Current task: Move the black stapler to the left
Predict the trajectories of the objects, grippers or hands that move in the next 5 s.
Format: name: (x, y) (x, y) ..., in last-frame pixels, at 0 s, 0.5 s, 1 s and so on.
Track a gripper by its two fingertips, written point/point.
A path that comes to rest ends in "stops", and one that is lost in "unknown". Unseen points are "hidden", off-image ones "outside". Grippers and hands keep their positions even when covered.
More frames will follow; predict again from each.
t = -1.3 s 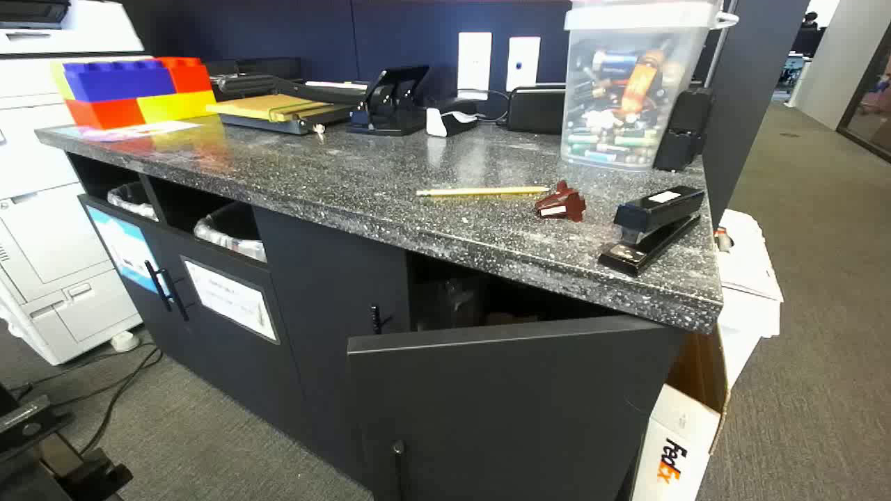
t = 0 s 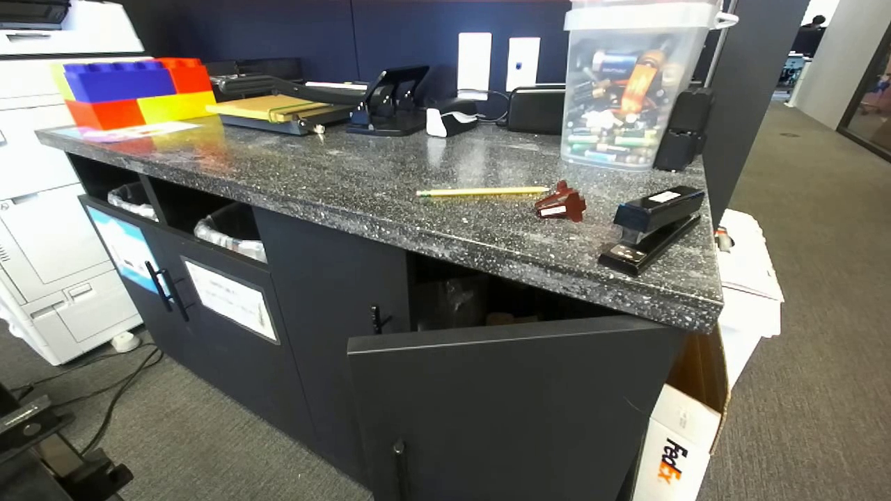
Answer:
black stapler: (654, 228) (654, 228) (654, 228) (653, 228) (648, 227) (644, 206) (641, 160) (539, 123) (373, 91) (324, 124) (322, 159)
gripper: outside (741, 10)/(595, 19) (722, 137)/(622, 119) (702, 213)/(631, 186) (676, 258)/(625, 230) (673, 249)/(645, 234) (670, 213)/(644, 200) (584, 99)/(560, 92) (392, 87)/(377, 83) (319, 150)/(306, 145) (339, 174)/(326, 168)

